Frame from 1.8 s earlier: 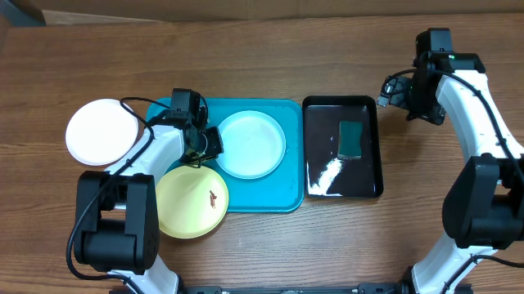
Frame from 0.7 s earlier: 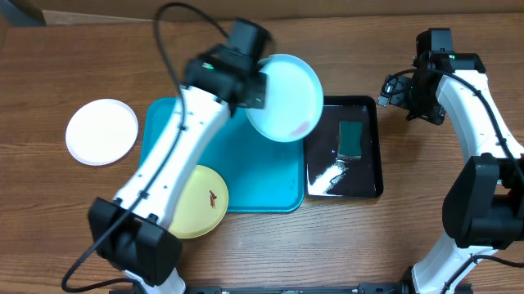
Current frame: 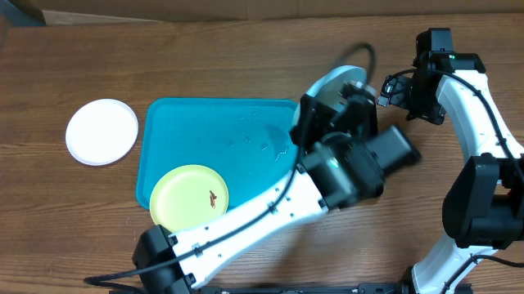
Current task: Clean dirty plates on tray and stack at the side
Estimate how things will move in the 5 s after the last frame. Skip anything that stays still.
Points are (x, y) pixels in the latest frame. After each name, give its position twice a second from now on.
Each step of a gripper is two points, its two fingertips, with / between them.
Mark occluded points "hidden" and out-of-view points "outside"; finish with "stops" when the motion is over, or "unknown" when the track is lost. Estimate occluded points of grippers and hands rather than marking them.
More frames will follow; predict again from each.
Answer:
light blue plate: (329, 103) (332, 100) (297, 103) (199, 104) (94, 115) (76, 147) (68, 176) (64, 183) stops
yellow plate: (190, 201) (190, 201) (190, 201) (190, 201) (190, 201) (190, 201) (190, 201) (190, 201) (191, 200) (195, 192) (212, 163)
robot's left gripper: (303, 98)/(303, 98) (310, 99)/(310, 99) (293, 107)/(293, 107) (155, 107)/(155, 107) (42, 148)/(42, 148) (54, 161)/(62, 146) (92, 159)/(103, 137) (135, 180)/(148, 166) (143, 214)/(157, 202) (165, 217)/(165, 217) (181, 175)/(181, 175)

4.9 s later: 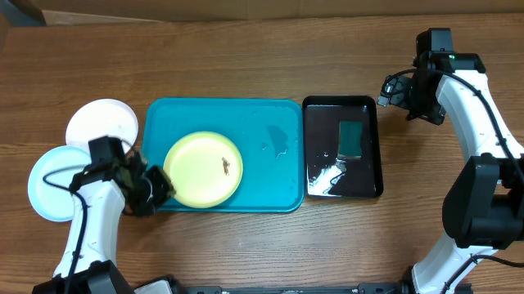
light blue plate: (64, 183) (64, 183) (64, 183) (64, 183) (64, 183) (64, 183) (63, 183) (68, 193) (63, 166) (65, 161) (61, 167)
yellow plate: (203, 169) (234, 147) (233, 158) (234, 160) stops
robot's left gripper: (174, 189)/(175, 189) (202, 163)/(202, 163) (186, 168)/(208, 157) (133, 161)/(149, 151) (104, 162)/(110, 156) (89, 161)/(95, 155) (91, 165)/(96, 160) (93, 161)/(93, 161) (73, 128)/(73, 128) (109, 100)/(111, 99) (88, 115)/(99, 106)

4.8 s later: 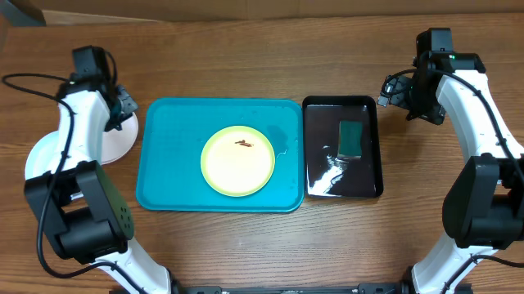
light blue plate: (62, 167) (60, 168) (63, 170) (73, 148) (82, 132) (90, 131) (98, 129) stops
robot's left gripper: (113, 118)/(118, 114) (75, 139)/(84, 131) (92, 148)/(92, 148) (95, 111)/(95, 111) (122, 92)/(122, 92) (114, 106)/(132, 95) (186, 129)/(207, 124) (213, 147)/(232, 144) (223, 168)/(232, 164) (221, 189)/(231, 180) (221, 200)/(229, 192)

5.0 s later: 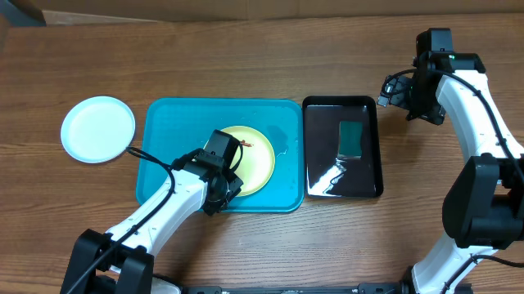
robot's left gripper: (221, 200)/(229, 192) (223, 198)/(229, 192) (228, 192)/(228, 192) (204, 182)/(205, 182) (204, 179)/(206, 178) (204, 181)/(208, 178) (201, 184)/(209, 178) (206, 184)/(207, 184) stops
robot's right gripper: (384, 103)/(422, 115) (384, 103)/(422, 115) (380, 93)/(417, 106) (349, 119)/(382, 132) (330, 138)/(368, 141) (340, 140)/(356, 141) (347, 140)/(348, 140) (348, 141)/(349, 141) (350, 132)/(350, 132) (350, 131)/(350, 131) (337, 125)/(337, 125)

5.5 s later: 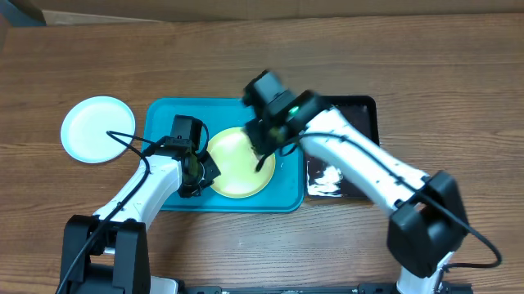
yellow plate: (239, 162) (239, 162) (239, 163) (239, 164) (239, 164) (240, 164) (240, 164) (240, 164) (237, 147) (240, 119) (264, 99)
green sponge: hidden hidden hidden (238, 177) (272, 163) (327, 140) (339, 141) stops
robot's left gripper: (207, 181)/(207, 181) (207, 181)/(207, 181) (207, 181)/(207, 181) (205, 182)/(205, 182) (206, 181)/(206, 181) (204, 182)/(209, 179) (200, 184)/(213, 176) (202, 183)/(211, 178) (208, 178)/(208, 178) (197, 120)/(197, 119) (232, 103)/(232, 103)
robot's right gripper: (262, 138)/(262, 138) (261, 147)/(261, 147) (260, 149)/(260, 149) (248, 164)/(248, 164) (257, 138)/(257, 138) (334, 129)/(334, 129) (330, 142)/(353, 141) (366, 96)/(404, 107) (380, 96)/(417, 110) (380, 96)/(417, 110) (380, 86)/(417, 101)

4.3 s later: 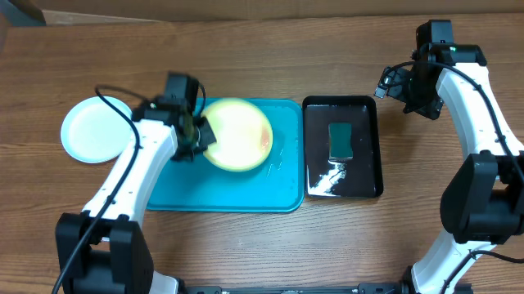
yellow plate: (235, 135) (248, 96) (287, 103) (320, 100) (341, 96) (349, 93) (316, 129) (242, 129) (169, 128) (95, 128) (96, 129)
robot's left gripper: (200, 142)/(200, 142) (212, 103)/(212, 103) (253, 104)/(253, 104) (275, 97)/(275, 97) (306, 92)/(307, 92) (319, 91)/(319, 91) (275, 118)/(275, 118) (145, 115)/(145, 115) (62, 147)/(62, 147) (70, 154)/(70, 154) (69, 159)/(86, 130)
robot's right gripper: (380, 96)/(417, 110) (380, 93)/(417, 107) (399, 82)/(434, 100) (424, 83)/(458, 104) stops

